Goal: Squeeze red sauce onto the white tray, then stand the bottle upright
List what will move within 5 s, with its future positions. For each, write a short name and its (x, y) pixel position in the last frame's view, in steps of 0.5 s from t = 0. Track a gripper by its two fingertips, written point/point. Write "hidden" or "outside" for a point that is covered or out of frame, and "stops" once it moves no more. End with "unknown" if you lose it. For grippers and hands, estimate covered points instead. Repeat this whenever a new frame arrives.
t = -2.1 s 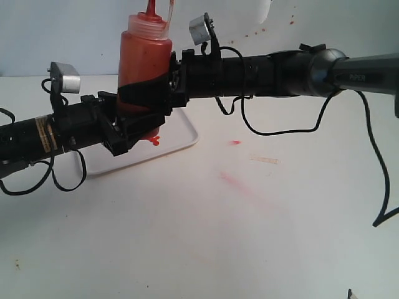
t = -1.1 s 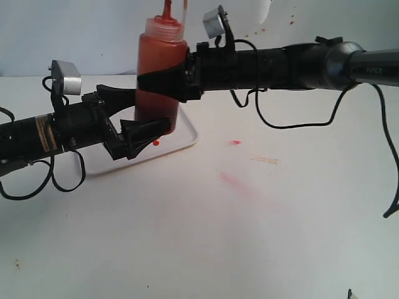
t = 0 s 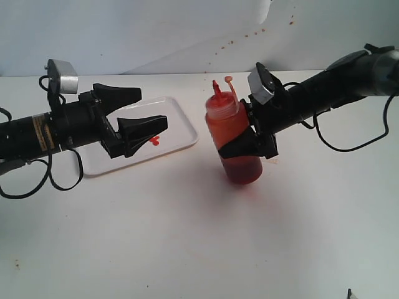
red sauce squeeze bottle: (233, 136) (231, 133) (240, 123) (250, 120) (250, 123) (246, 130) (242, 139) (243, 141) (245, 146) stops
robot's right gripper: (219, 154)/(217, 131) (216, 153)/(215, 130) (223, 142)/(223, 120) (237, 127)/(241, 107) (234, 137)/(238, 120) (224, 156)/(224, 135) (227, 162)/(226, 141) (231, 178)/(229, 149) (232, 171)/(232, 140) (234, 149)/(238, 121) (238, 138)/(244, 113)

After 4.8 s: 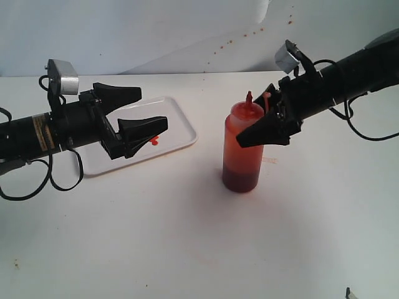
robot's left gripper: (144, 94)/(168, 121) (144, 94)/(168, 121) (144, 94)/(168, 121) (145, 93)/(168, 121) (148, 96)/(170, 127) (145, 63)/(160, 99) outside outside stops
robot's right gripper: (238, 144)/(243, 118) (232, 113)/(241, 91) (231, 49)/(247, 23) outside outside stops

